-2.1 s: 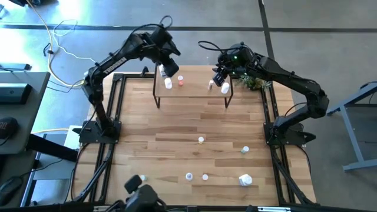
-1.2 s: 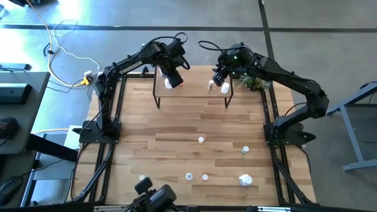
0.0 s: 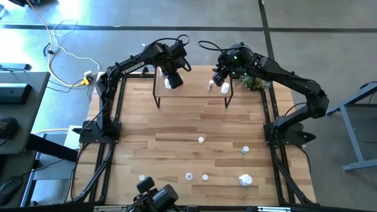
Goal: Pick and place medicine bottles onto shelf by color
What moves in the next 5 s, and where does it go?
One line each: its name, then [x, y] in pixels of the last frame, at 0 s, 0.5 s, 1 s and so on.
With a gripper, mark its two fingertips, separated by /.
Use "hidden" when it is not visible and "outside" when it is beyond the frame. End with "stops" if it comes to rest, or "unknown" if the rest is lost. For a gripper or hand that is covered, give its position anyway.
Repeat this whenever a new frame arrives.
robot's left gripper: [173, 74]/[175, 78] [172, 73]/[175, 79] [170, 71]/[173, 77] [165, 68]/[168, 74] [164, 80]/[167, 86] [160, 93]/[162, 99] [156, 107]/[157, 114] [154, 119]/[153, 126] [156, 130]/[155, 138] stops
robot's right gripper: [213, 69]/[216, 66] [213, 70]/[216, 66] [213, 70]/[216, 67] [213, 70]/[216, 67] [212, 77]/[214, 74] [208, 91]/[211, 89] [215, 111]/[219, 108] [226, 130]/[230, 127] [233, 154]/[237, 151] [242, 174]/[249, 168] [246, 182]/[253, 175]

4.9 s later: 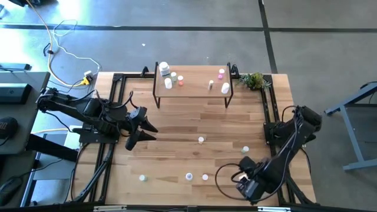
large white medicine bottle: [245, 180] hidden hidden hidden hidden [218, 161] [203, 133] [200, 96] [206, 65] [211, 64] [206, 73]
robot's left gripper: [158, 132]/[156, 139] [158, 132]/[157, 139] [158, 131]/[157, 138] [158, 132]/[157, 138] [158, 131]/[157, 138] [160, 124]/[160, 130] [162, 109]/[162, 116] [161, 100]/[163, 106] [158, 90]/[161, 96] [157, 87]/[160, 92] [157, 87]/[160, 92]
robot's right gripper: [246, 181]/[254, 174] [244, 183]/[252, 176] [245, 181]/[252, 177] [246, 183]/[252, 179] [240, 178]/[246, 175] [221, 159]/[227, 157] [204, 138]/[209, 136] [201, 98]/[205, 94] [213, 63]/[216, 58] [214, 64]/[215, 58] [208, 70]/[209, 64]

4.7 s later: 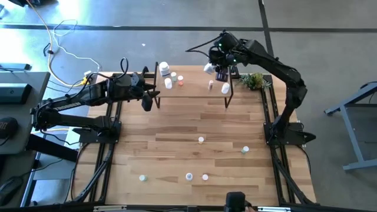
large white medicine bottle: [210, 68] [204, 77] [197, 85] [198, 87] [199, 85] [201, 84] [201, 84] hidden hidden [201, 84] [201, 84]
robot's left gripper: [157, 87]/[160, 92] [157, 87]/[160, 92] [158, 89]/[161, 94] [158, 90]/[161, 95] [158, 90]/[161, 95] [158, 90]/[161, 95] [156, 92]/[159, 98] [156, 108]/[157, 114] [149, 132]/[148, 139] [144, 144]/[143, 151] [142, 150]/[143, 156]
robot's right gripper: [214, 68]/[215, 63] [204, 76]/[204, 70] [202, 85]/[201, 79] [202, 86]/[201, 81] [203, 85]/[201, 77] [202, 85]/[200, 77] [198, 82]/[201, 74] [198, 109]/[202, 102] [203, 137]/[209, 130] [197, 158]/[201, 151] [193, 178]/[193, 169]

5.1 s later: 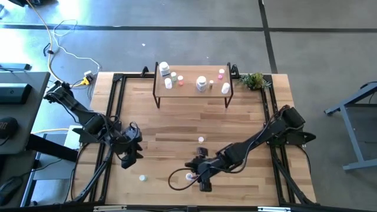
small white medicine bottle: [189, 177] [189, 177] [189, 177] [189, 176] [189, 175] [188, 160] [186, 135] [185, 110] [193, 88] [205, 67] [211, 58]
robot's left gripper: [142, 151]/[143, 157] [136, 160]/[137, 166] [135, 161]/[136, 168] [135, 161]/[136, 168] [136, 160]/[136, 167] [138, 158]/[138, 165] [146, 139]/[146, 146] [150, 116]/[151, 124] [148, 98]/[151, 105] [151, 77]/[156, 83] [150, 70]/[155, 74]
robot's right gripper: [191, 178]/[191, 168] [188, 178]/[187, 169] [188, 180]/[187, 171] [189, 181]/[187, 172] [189, 179]/[188, 173] [188, 179]/[188, 174] [181, 156]/[182, 151] [182, 114]/[185, 110] [200, 68]/[203, 64] [211, 54]/[214, 51] [206, 63]/[208, 60]

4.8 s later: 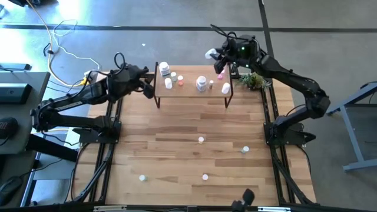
small white medicine bottle: [211, 54] [211, 63] [211, 72] [211, 76] stops
robot's left gripper: [149, 70]/[155, 75] [152, 70]/[157, 75] [154, 72]/[159, 76] [154, 72]/[159, 76] [156, 79]/[160, 84] [157, 88]/[162, 94] [157, 119]/[159, 127] [150, 148]/[148, 158] [143, 161]/[141, 170] [143, 169]/[141, 179] [145, 172]/[143, 182]
robot's right gripper: [210, 55]/[213, 52] [207, 70]/[210, 67] [210, 76]/[212, 73] [210, 76]/[213, 72] [211, 72]/[215, 67] [211, 71]/[216, 66] [209, 77]/[213, 73] [205, 90]/[209, 85] [205, 92]/[209, 87] [206, 92]/[210, 87] [208, 94]/[212, 89]

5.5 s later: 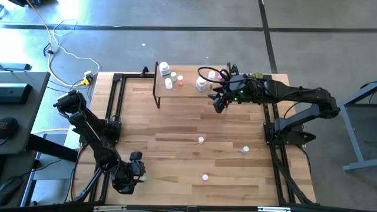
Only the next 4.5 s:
small green bottle with white cap: [143, 178] [143, 177] [154, 158] [157, 123] [161, 96] [163, 91] hidden hidden hidden hidden
robot's left gripper: [145, 173]/[143, 181] [145, 175]/[145, 179] [157, 157]/[157, 162] [162, 119]/[163, 123] [159, 90]/[161, 94] [164, 87]/[166, 90] [164, 88]/[166, 91] [163, 85]/[165, 88] [162, 85]/[165, 89] [162, 82]/[167, 88]
robot's right gripper: [209, 95]/[213, 90] [209, 95]/[213, 90] [208, 97]/[212, 92] [209, 92]/[214, 88] [212, 84]/[217, 80] [215, 82]/[219, 78] [215, 81]/[220, 77] [215, 81]/[220, 77] [215, 81]/[220, 77] [213, 87]/[217, 83]

